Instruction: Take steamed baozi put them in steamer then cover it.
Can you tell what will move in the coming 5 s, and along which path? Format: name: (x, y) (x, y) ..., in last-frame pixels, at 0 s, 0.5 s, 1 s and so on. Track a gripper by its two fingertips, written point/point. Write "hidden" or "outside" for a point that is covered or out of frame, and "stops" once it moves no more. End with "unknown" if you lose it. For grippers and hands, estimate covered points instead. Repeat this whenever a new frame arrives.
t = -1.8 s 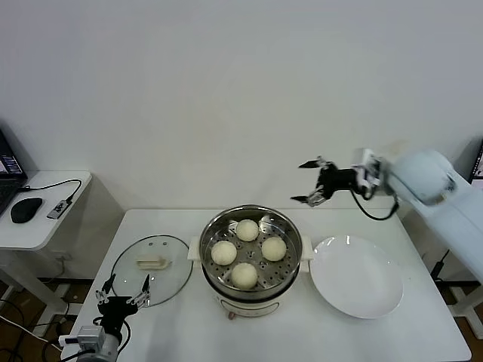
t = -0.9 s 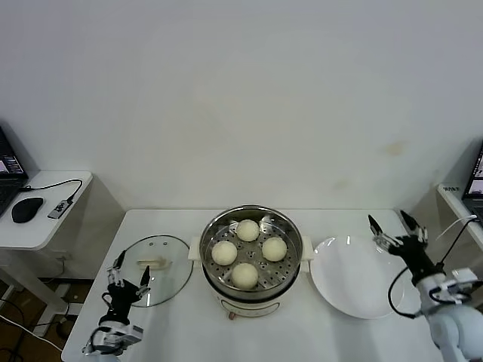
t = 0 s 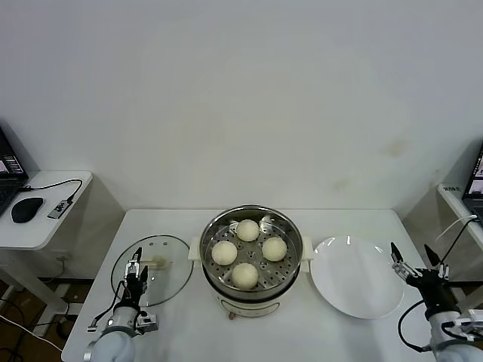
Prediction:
glass lid with cream handle: (152, 271) (152, 271) (151, 270) (151, 269) (147, 269) (133, 269) (121, 263) (121, 248) (144, 241) (183, 238) (223, 236)
robot's left gripper: (144, 247)/(150, 265) (141, 242)/(147, 260) (139, 234)/(146, 252) (141, 239)/(147, 251) (140, 246)/(141, 248) (130, 244)/(131, 245) (102, 243)/(103, 244) (101, 220)/(102, 222) (127, 208)/(128, 210) (174, 202)/(175, 204) (214, 203)/(214, 205)
robot's right gripper: (425, 247)/(394, 244) (425, 256)/(394, 252) (424, 260)/(393, 257) (423, 262)/(391, 259) (421, 263)/(390, 261) (419, 261)/(388, 259) (419, 257)/(388, 254) (421, 259)/(389, 256) (419, 262)/(387, 259) (416, 264)/(384, 260) (421, 266)/(389, 261)

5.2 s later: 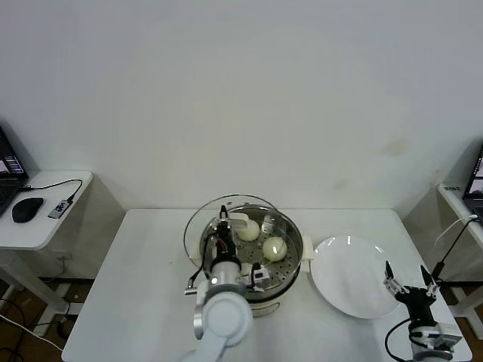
glass lid with cream handle: (235, 237) (244, 241) (250, 245) stops
robot's left gripper: (227, 205)/(227, 207) (248, 211)/(249, 213) (248, 214)/(248, 216) (247, 215)/(247, 217) (249, 217)/(249, 219) (252, 214)/(254, 225) (249, 214)/(254, 238) (217, 211)/(231, 236) (173, 227)/(203, 245) (143, 258)/(176, 267) (135, 269)/(169, 276)
robot's right gripper: (421, 267)/(388, 262) (421, 269)/(389, 264) (421, 270)/(389, 264) (420, 270)/(388, 265) (421, 271)/(388, 266) (421, 271)/(388, 266) (423, 271)/(390, 266) (414, 272)/(382, 267) (394, 278)/(363, 276) (389, 290)/(358, 287) (388, 293)/(356, 290)

